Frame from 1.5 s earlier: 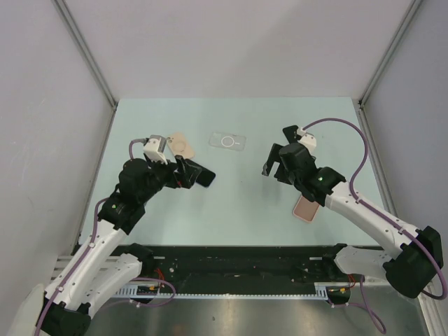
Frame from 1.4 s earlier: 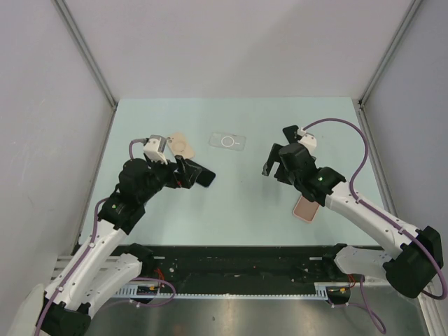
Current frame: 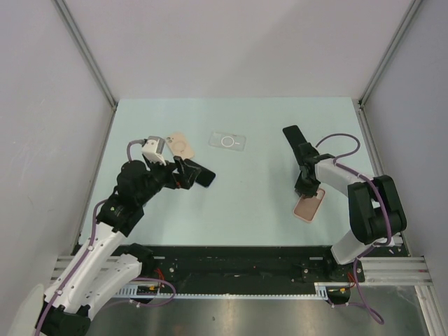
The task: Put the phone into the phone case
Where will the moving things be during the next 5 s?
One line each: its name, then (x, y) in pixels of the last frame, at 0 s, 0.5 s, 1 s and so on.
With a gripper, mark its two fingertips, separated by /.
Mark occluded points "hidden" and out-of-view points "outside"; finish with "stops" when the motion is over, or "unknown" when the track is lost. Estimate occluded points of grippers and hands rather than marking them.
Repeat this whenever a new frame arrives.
pink phone case: (309, 204) (297, 204) (286, 204) (275, 204) stops
black phone: (199, 173) (199, 173) (199, 173) (199, 173) (199, 173) (199, 173) (199, 173) (199, 180) (204, 193) (212, 198) (218, 198)
robot's left gripper: (178, 164)/(199, 168) (165, 173)/(186, 164) (170, 178)/(188, 162) (179, 174)/(194, 157) (181, 178)/(195, 163) (181, 177)/(195, 162) (182, 177)/(194, 163) (182, 180)/(193, 168) (192, 191)/(207, 182) (201, 193)/(215, 185) (206, 194)/(221, 186)
robot's right gripper: (302, 195)/(304, 197) (272, 198)/(272, 198) (257, 198)/(270, 197) (259, 188)/(281, 186) (264, 192)/(286, 190) (263, 192)/(285, 189) (263, 192)/(285, 190) (262, 191)/(283, 191) (238, 195)/(252, 196) (226, 199)/(234, 201) (224, 202)/(225, 202)

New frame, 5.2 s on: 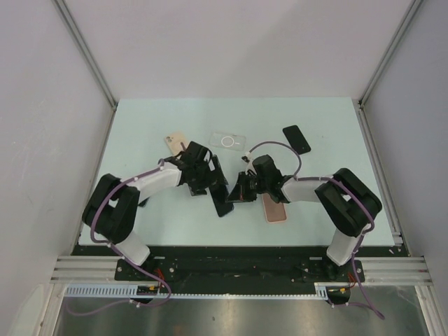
pink phone case: (274, 204) (274, 204) (273, 204) (270, 203) (266, 202) (261, 200) (260, 200) (263, 201) stops
black phone: (221, 198) (252, 198) (280, 201) (273, 200) (266, 199) (261, 198) (260, 199) (263, 201) stops
robot's left gripper: (207, 192)/(226, 183) (216, 176)/(233, 172) (224, 185)/(239, 182) (225, 185)/(239, 182) (240, 202)/(241, 201) (247, 209)/(247, 209) (246, 209)/(248, 208) (249, 203)/(253, 202) (251, 199)/(256, 198) stops
robot's right gripper: (228, 200)/(228, 200) (266, 187)/(266, 187) (284, 206)/(284, 206) (277, 206)/(277, 206) (271, 204)/(271, 204) (264, 204)/(264, 204) (263, 204)/(265, 204) (264, 207)/(271, 210) (272, 204)/(279, 208) (269, 203)/(278, 208) (264, 199)/(273, 204)

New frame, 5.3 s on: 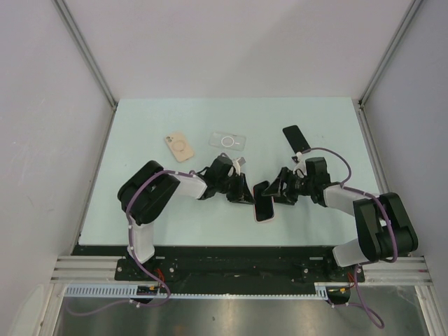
pink phone case: (263, 202) (262, 202) (262, 200) (255, 197) (244, 200) (242, 198) (239, 186) (241, 184) (244, 184) (246, 192) (248, 201)
black phone: (263, 202) (262, 201) (262, 199) (255, 197) (244, 199) (242, 198) (239, 186) (241, 184) (244, 183) (246, 192) (248, 200)
robot's left gripper: (254, 203)/(255, 202) (253, 204)/(255, 204) (252, 205)/(259, 204) (238, 208)/(247, 205) (242, 204)/(244, 203) (243, 200)/(243, 200) (238, 187)/(238, 187) (240, 185)/(240, 185) (242, 188)/(243, 187) (245, 200)/(245, 199) (246, 203)/(246, 202)
robot's right gripper: (263, 193)/(270, 199) (267, 196)/(268, 197) (268, 197)/(268, 197) (264, 187)/(265, 187) (249, 197)/(249, 197) (247, 202)/(251, 202) (251, 203)/(253, 205) (251, 198)/(251, 199) (258, 185)/(260, 192) (256, 172)/(257, 176) (253, 178)/(253, 179)

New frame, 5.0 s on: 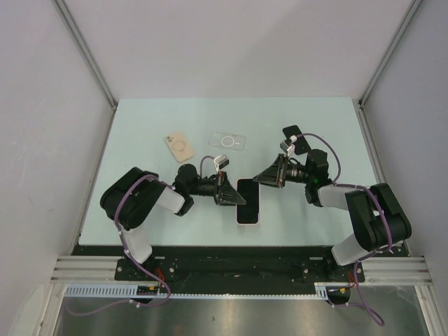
pink phone case: (248, 202) (248, 204) (249, 202) (247, 194) (249, 192) (248, 192) (244, 194) stops
black phone: (248, 201) (248, 203) (249, 202) (247, 194) (249, 192) (248, 192) (244, 193) stops
robot's left gripper: (246, 203)/(246, 202) (246, 204)/(246, 204) (247, 204)/(247, 204) (244, 195)/(245, 195) (247, 190)/(248, 190) (247, 192)/(248, 192) (235, 196)/(243, 194) (212, 179)/(229, 175) (145, 174)/(161, 158) (125, 176)/(135, 164) (130, 188)/(138, 179)
robot's right gripper: (253, 178)/(253, 179) (252, 181)/(253, 181) (255, 183)/(256, 183) (265, 185)/(270, 186) (271, 189)/(285, 193) (271, 192)/(286, 197) (271, 191)/(287, 197) (271, 191)/(287, 197) (270, 192)/(286, 197) (272, 196)/(287, 199) (273, 195)/(288, 199)

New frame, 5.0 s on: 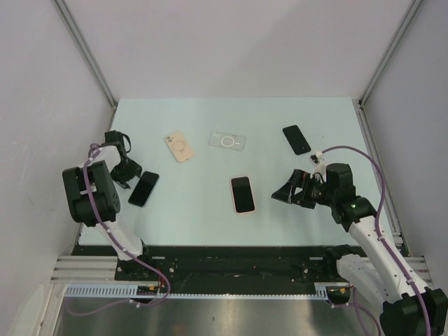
black phone with blue edge: (143, 188) (159, 195) (166, 197) (167, 197) (167, 197) (172, 197) (198, 198) (213, 200) (217, 202) (219, 200) (222, 198)
robot's left gripper: (129, 188)/(138, 178) (147, 196)/(159, 184) (162, 195)/(183, 189) (157, 186)/(180, 186) (158, 190)/(179, 191) (165, 191)/(182, 190) (195, 194)/(209, 190) (208, 197)/(220, 190) (211, 199)/(222, 192) (208, 201)/(223, 192) (199, 172)/(217, 165)
robot's right gripper: (273, 195)/(288, 199) (273, 195)/(289, 199) (273, 196)/(289, 199) (274, 197)/(289, 200) (273, 199)/(288, 201) (272, 195)/(286, 199) (259, 194)/(274, 199) (228, 206)/(239, 208) (218, 205)/(228, 208) (221, 208)/(221, 208) (226, 204)/(226, 204)

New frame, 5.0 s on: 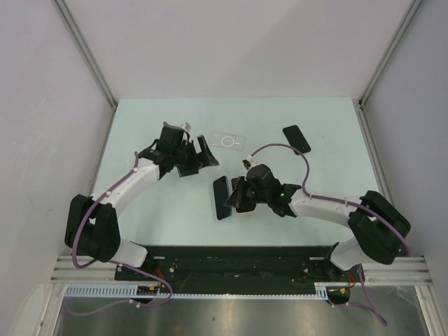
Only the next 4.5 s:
black phone with blue edge: (222, 198) (250, 191) (271, 189) (273, 187) (270, 186) (271, 188) (273, 190) (272, 193) (258, 193) (240, 192)
clear phone case with white ring: (227, 141) (227, 141) (227, 141) (227, 142) (223, 145) (215, 172) (208, 199) (214, 201) stops
robot's left gripper: (199, 172)/(217, 164) (203, 135)/(220, 130) (205, 136)/(216, 132) (210, 138)/(215, 137) (206, 142)/(206, 142) (201, 144)/(201, 144) (207, 182)/(207, 182) (209, 154)/(219, 174) (176, 130)/(199, 136) (193, 191)/(193, 191)
robot's right gripper: (226, 203)/(226, 203) (258, 199)/(258, 199) (275, 198)/(275, 198) (276, 197)/(276, 197) (274, 195)/(274, 195) (276, 196)/(276, 196) (277, 199)/(277, 199) (277, 203)/(277, 203) (262, 201)/(262, 201) (241, 197)/(241, 197)

